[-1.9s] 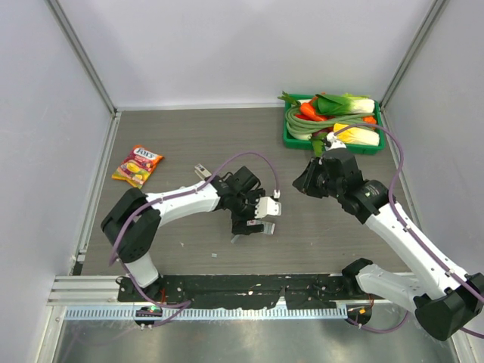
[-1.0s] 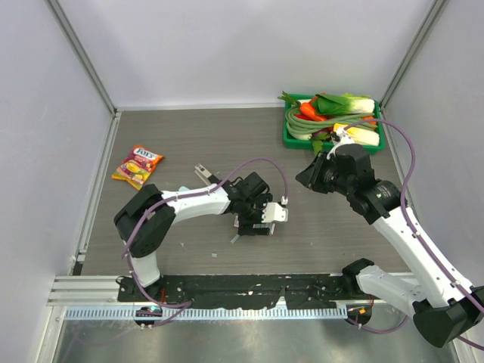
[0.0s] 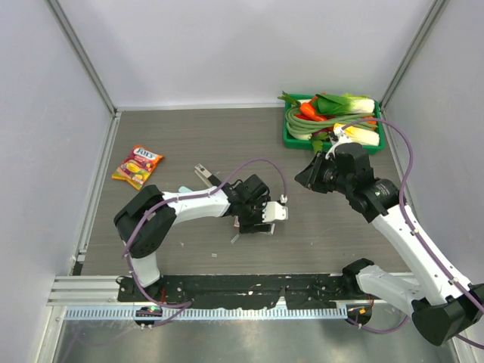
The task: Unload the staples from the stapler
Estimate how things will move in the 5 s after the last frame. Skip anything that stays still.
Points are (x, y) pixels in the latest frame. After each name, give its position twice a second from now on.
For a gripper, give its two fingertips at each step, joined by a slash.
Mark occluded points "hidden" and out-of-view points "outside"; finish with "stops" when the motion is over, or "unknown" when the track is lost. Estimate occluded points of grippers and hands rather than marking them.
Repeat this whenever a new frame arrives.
red and white staple box: (254, 225) (253, 224) (251, 223) (243, 225) (239, 226) stops
robot's left gripper: (254, 213)/(253, 231) (250, 211)/(252, 226) (247, 215)/(249, 227) (235, 220)/(239, 231) (230, 219)/(238, 234) (226, 204)/(239, 226) (187, 183)/(207, 195) (182, 196)/(202, 207) stops
robot's right gripper: (297, 178)/(301, 179) (296, 179)/(299, 180) (295, 180)/(299, 181) (294, 184)/(298, 185) (294, 197)/(297, 198) (284, 211)/(288, 211) (255, 218)/(259, 218) (240, 225)/(244, 224) (241, 228)/(245, 227) stops

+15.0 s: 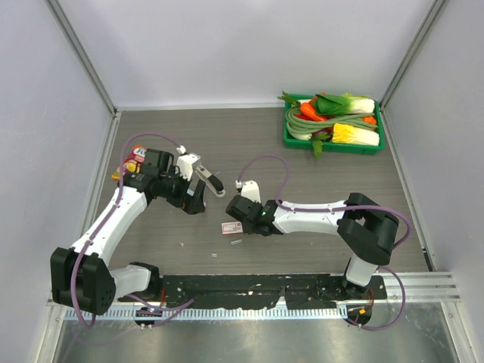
robot's left gripper: (185, 197)/(204, 209) (185, 198)/(204, 210) (219, 226)/(227, 247) (228, 235)/(234, 256) (235, 231)/(241, 251) (239, 235)/(245, 255) (238, 236)/(243, 255) (238, 240)/(243, 255) (241, 239)/(244, 250) (241, 242)/(242, 245) (240, 223)/(241, 226)
robot's right gripper: (249, 225)/(251, 225) (245, 224)/(252, 221) (268, 205)/(275, 204) (282, 196)/(290, 196) (283, 197)/(291, 197) (283, 197)/(290, 197) (282, 197)/(290, 197) (282, 198)/(289, 198) (281, 198)/(288, 198) (281, 198)/(288, 198) (280, 193)/(287, 193)

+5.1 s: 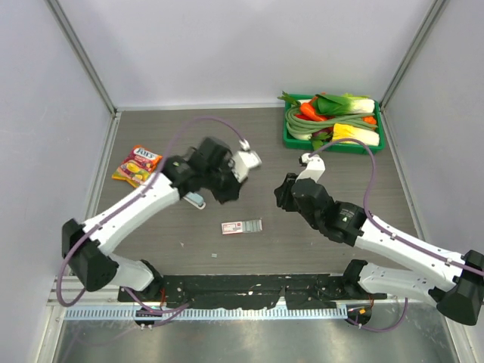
silver strip of staples: hidden (221, 182) (220, 171) (219, 170) (219, 170) (219, 169) (222, 171) (231, 178) hidden hidden hidden
robot's left gripper: (236, 195)/(238, 198) (226, 170)/(227, 171) (222, 161)/(222, 161) (222, 161)/(221, 161) (223, 163)/(222, 163) (223, 163)/(222, 163) (224, 163)/(223, 163) (218, 158)/(223, 161) (201, 190)/(214, 193) (197, 198)/(210, 202) (199, 199)/(211, 203)
robot's right gripper: (276, 191)/(284, 191) (250, 184)/(259, 183) (231, 176)/(237, 173) (225, 174)/(230, 171) (219, 172)/(224, 169) (216, 170)/(219, 169) (218, 171)/(220, 170) (233, 188)/(236, 188) (248, 224)/(252, 223) stops

